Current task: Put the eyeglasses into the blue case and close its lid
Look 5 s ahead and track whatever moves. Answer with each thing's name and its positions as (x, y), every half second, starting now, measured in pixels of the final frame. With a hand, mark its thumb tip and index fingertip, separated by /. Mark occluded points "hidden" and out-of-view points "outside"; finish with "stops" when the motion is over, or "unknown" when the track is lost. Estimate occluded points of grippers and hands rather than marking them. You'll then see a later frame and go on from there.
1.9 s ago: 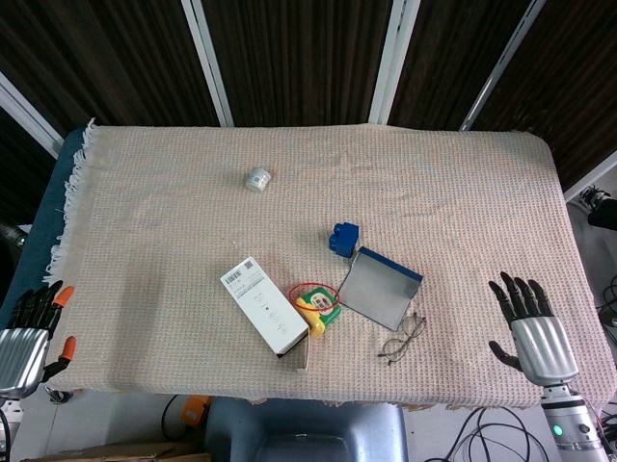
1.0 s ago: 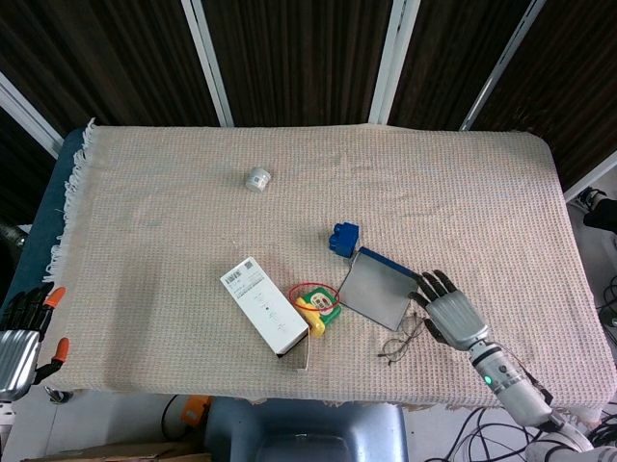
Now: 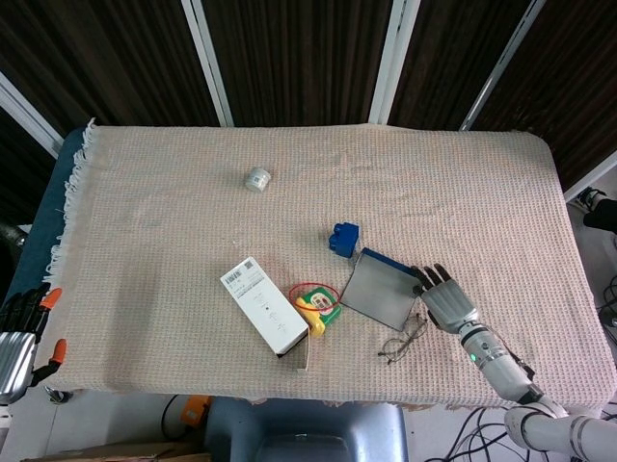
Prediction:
blue glasses case: (382, 289) (404, 287) (415, 285) stops
wire-rimmed eyeglasses: (404, 339) (405, 339) (406, 340) (406, 340) (406, 340) (406, 340) (406, 341) (407, 337) (414, 316) (430, 292) (417, 279)
right robot hand: (425, 308)/(415, 290) (442, 294)/(434, 277) (452, 291)/(441, 267) (437, 312)/(424, 291) (415, 337)/(403, 322) (411, 345)/(395, 329) (407, 344)/(397, 332) (407, 341)/(396, 328) (415, 315)/(406, 298) (432, 290)/(427, 271) (420, 276)/(416, 259)

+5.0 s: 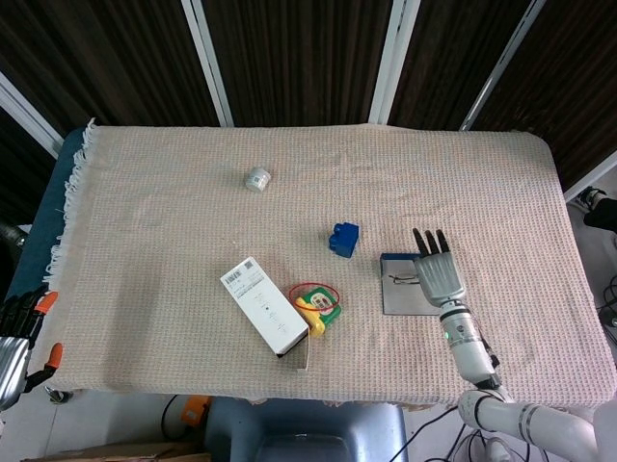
wire-rimmed eyeglasses: (417, 279) (418, 276) (415, 271) (415, 270) (415, 270) (415, 270) (415, 266) stops
right robot hand: (420, 276)/(416, 259) (420, 274)/(416, 257) (417, 270)/(413, 255) (416, 271)/(411, 253) (420, 271)/(416, 244) (416, 269)/(411, 239) (413, 267)/(406, 234) (415, 278)/(409, 242) (420, 308)/(412, 274) (422, 317)/(414, 285) (422, 313)/(416, 282)

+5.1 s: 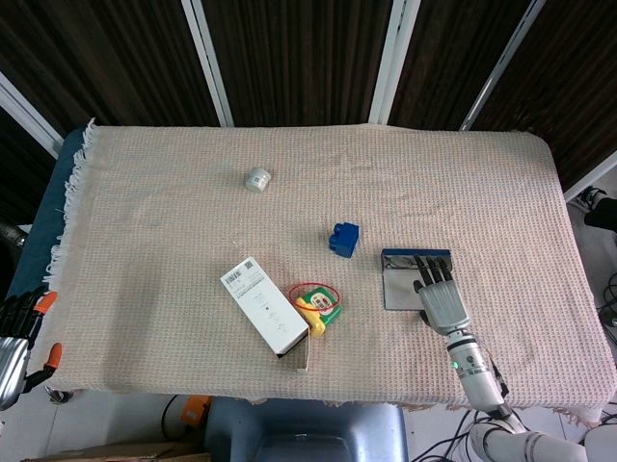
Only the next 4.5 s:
blue glasses case: (417, 279) (415, 265) (413, 258) (415, 261) (415, 296) (413, 297) (411, 293) stops
wire-rimmed eyeglasses: (415, 263) (412, 252) (410, 250) (412, 253) (412, 292) (410, 298) hidden hidden hidden hidden
right robot hand: (422, 312)/(416, 281) (423, 294)/(418, 266) (421, 283)/(418, 258) (422, 285)/(418, 262) (424, 317)/(420, 297) (421, 310)/(418, 290) (420, 295)/(418, 273) (423, 285)/(416, 262) (425, 246)/(435, 224) (495, 343)/(502, 284)

